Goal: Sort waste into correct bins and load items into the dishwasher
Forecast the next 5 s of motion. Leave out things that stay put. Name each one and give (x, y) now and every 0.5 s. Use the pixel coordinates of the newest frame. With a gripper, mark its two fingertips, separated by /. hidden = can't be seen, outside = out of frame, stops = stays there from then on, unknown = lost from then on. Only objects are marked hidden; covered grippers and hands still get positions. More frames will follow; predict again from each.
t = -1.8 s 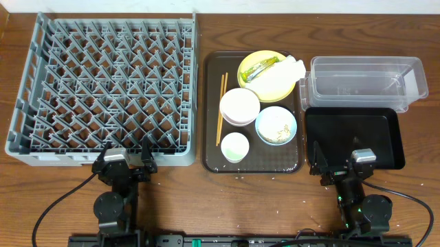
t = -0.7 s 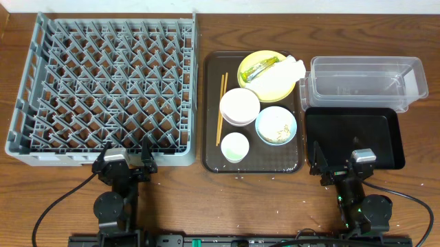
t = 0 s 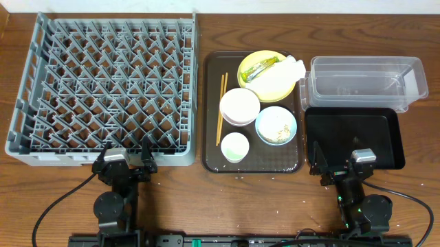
robot's right gripper: (316, 142)/(352, 139) (316, 142)/(352, 139) (319, 139)/(357, 134) (328, 136)/(371, 128) (332, 119)/(381, 105) (306, 61)/(345, 36) (280, 34)/(305, 24) (256, 52)/(281, 59) (254, 49)/(283, 63) (256, 65)/(281, 77) (264, 76)/(273, 80)

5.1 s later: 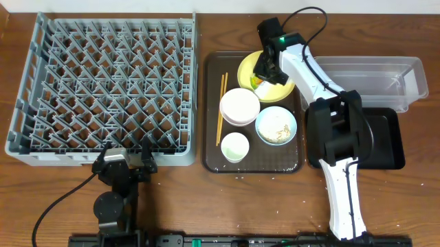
green and yellow snack wrapper: (261, 75) (265, 59) (318, 57) (344, 67) (341, 79) (342, 80) (343, 81) (343, 81) (343, 81) (343, 81) hidden
white paper napkin: (273, 80) (274, 67) (324, 69) (352, 81) (352, 92) stops
light blue bowl: (276, 126) (276, 126) (276, 126) (276, 126) (276, 126) (276, 126) (276, 126) (277, 126) (278, 126) (279, 126) (294, 112)
rice and food scraps: (276, 128) (276, 128) (276, 128) (276, 128) (276, 128) (276, 128) (276, 128) (277, 128) (278, 128) (279, 128) (294, 115)
robot's right gripper: (267, 78)/(269, 79) (269, 60)/(269, 60) (349, 53)/(349, 53) (360, 72)/(361, 73) (350, 62)/(368, 83) (318, 43)/(343, 53) (249, 83)/(273, 81) (252, 120)/(266, 116) (259, 133)/(265, 131) (262, 134)/(262, 134) (267, 117)/(267, 117)

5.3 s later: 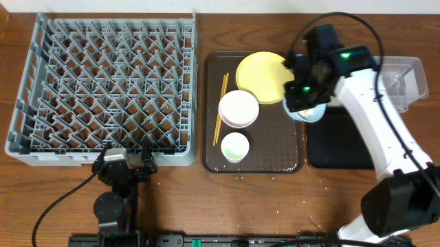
light blue bowl: (305, 102) (315, 117) (325, 114) (341, 111) (346, 113) (347, 113) (349, 114) (351, 115) (351, 114) (352, 114) (349, 112)
rice and food scraps: (305, 105) (319, 122) (330, 128) (343, 135) (342, 137) stops
robot's right gripper: (290, 106)/(290, 106) (308, 115)/(308, 115) (324, 114)/(324, 114) (344, 108)/(344, 108) (352, 107)/(352, 107) (355, 108)/(355, 108) (360, 106)/(360, 106) stops

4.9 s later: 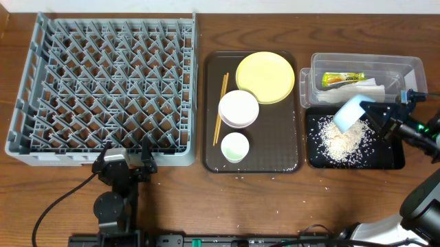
light blue bowl: (353, 113) (333, 108) (309, 113) (287, 128) (282, 133) stops
white cup: (235, 148) (235, 148) (235, 148) (235, 148) (235, 148) (235, 148) (235, 148) (236, 147) (240, 137) (249, 90) (246, 80)
robot's left gripper: (111, 143)/(144, 139) (111, 143)/(144, 139) (111, 143)/(144, 139) (111, 143)/(144, 139) (111, 143)/(144, 139) (111, 143)/(144, 139) (111, 143)/(144, 139) (111, 143)/(144, 139) (111, 143)/(144, 139) (114, 139)/(148, 137) (135, 132)/(154, 134)
robot's right gripper: (362, 104)/(362, 104) (339, 107)/(339, 107) (283, 116)/(283, 116) (267, 136)/(267, 136) (261, 140)/(271, 138) (243, 127)/(254, 124) (237, 139)/(249, 136) (245, 146)/(247, 145) (250, 131)/(250, 131) (265, 81)/(265, 81) (257, 81)/(257, 81)

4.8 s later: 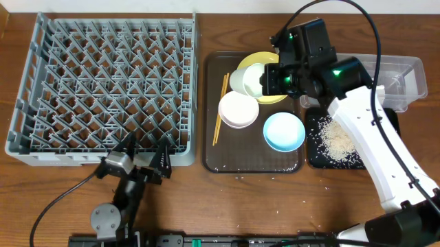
white cup: (248, 80) (242, 79) (239, 78) (232, 81) (224, 84) (215, 88) (205, 95) (195, 101) (192, 101) stops
robot's left gripper: (135, 131)/(164, 138) (126, 136)/(122, 128) (122, 138)/(108, 126) (157, 76)/(155, 53) (195, 105)/(193, 82) (197, 105)/(194, 86) (197, 107)/(194, 84) (197, 107)/(194, 85) (197, 107)/(194, 85) (200, 106)/(198, 89) (203, 107)/(201, 90)
robot's right gripper: (261, 80)/(261, 80) (254, 79)/(254, 79) (253, 77)/(253, 77) (252, 78)/(252, 78) (242, 75)/(242, 75) (226, 87)/(226, 87) (212, 93)/(212, 93) (203, 98)/(203, 98) (199, 99)/(199, 99) (195, 99)/(195, 99) (192, 102)/(195, 101)

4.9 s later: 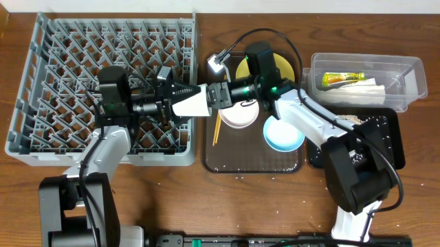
white cup: (191, 102) (183, 95) (171, 83) (163, 55) (162, 76) (168, 108) (172, 119) (172, 124) stops
robot's left gripper: (202, 107)/(200, 90) (198, 103)/(196, 87) (176, 86)/(174, 70) (163, 60)/(164, 42) (152, 85)/(169, 69) (152, 111)/(176, 101) (160, 121)/(183, 114) (160, 126)/(182, 119) (157, 124)/(184, 117) (174, 98)/(205, 93) (210, 95)/(239, 97)
robot's right gripper: (194, 101)/(195, 100) (209, 89)/(212, 89) (246, 80)/(256, 79) (260, 87)/(283, 82) (262, 87)/(286, 81) (263, 89)/(288, 84) (263, 91)/(288, 86) (263, 91)/(288, 86) (263, 91)/(288, 86) (264, 91)/(289, 85) (282, 87)/(309, 88)

